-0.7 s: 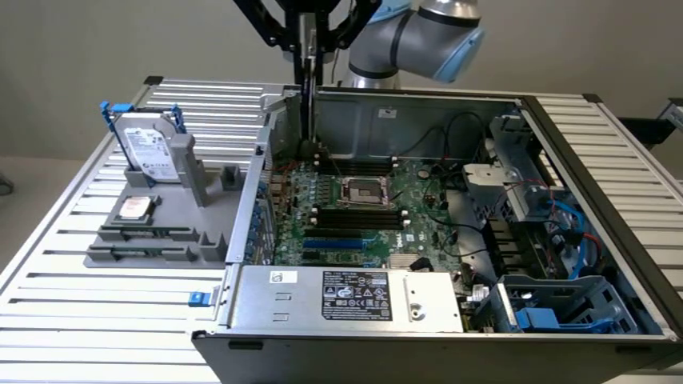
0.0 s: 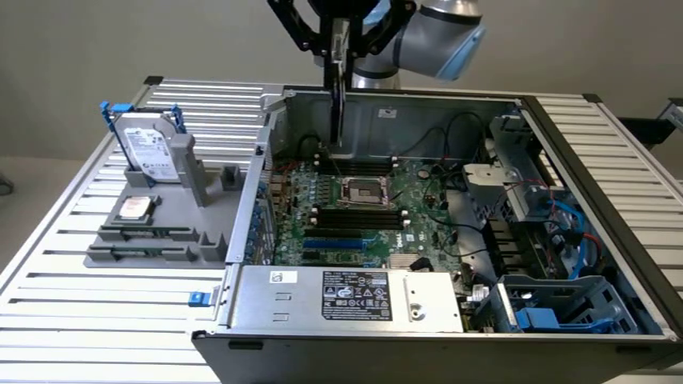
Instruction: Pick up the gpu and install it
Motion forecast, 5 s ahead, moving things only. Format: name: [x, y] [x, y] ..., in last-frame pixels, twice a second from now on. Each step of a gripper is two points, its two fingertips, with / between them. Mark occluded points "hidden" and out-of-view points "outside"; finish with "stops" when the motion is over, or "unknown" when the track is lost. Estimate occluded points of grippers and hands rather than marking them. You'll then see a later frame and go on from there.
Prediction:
graphics card: [338, 97] [356, 100] [371, 103] [372, 103] [372, 103] [372, 103] [371, 103] [370, 104] [368, 105] [366, 106] [362, 106]
gripper: [343, 84]/[328, 84] [363, 88]/[348, 87] [380, 93]/[365, 92] [380, 94]/[365, 94] [380, 94]/[365, 94] [380, 94]/[365, 94] [379, 94]/[365, 94] [378, 95]/[364, 95] [377, 96]/[364, 97] stops

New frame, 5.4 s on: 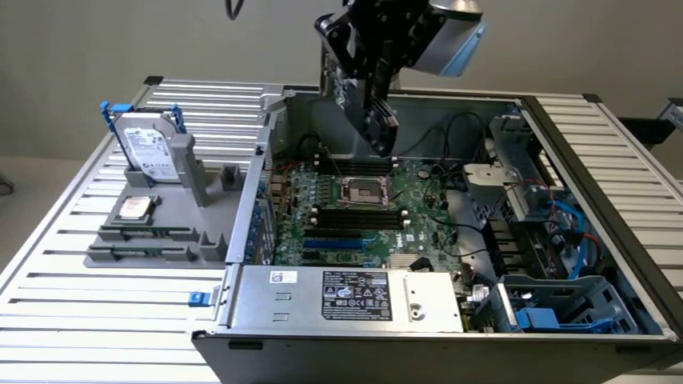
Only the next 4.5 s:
graphics card: [360, 107] [356, 107] [353, 107] [350, 109] [348, 111] [347, 114] [345, 117] [344, 120] [343, 123] [343, 126]
gripper: [375, 100]/[363, 103] [374, 102]/[362, 105] [373, 103]/[362, 108] [372, 105]/[362, 110] [371, 107]/[362, 112] [370, 109]/[362, 115] [369, 111]/[363, 118] stops

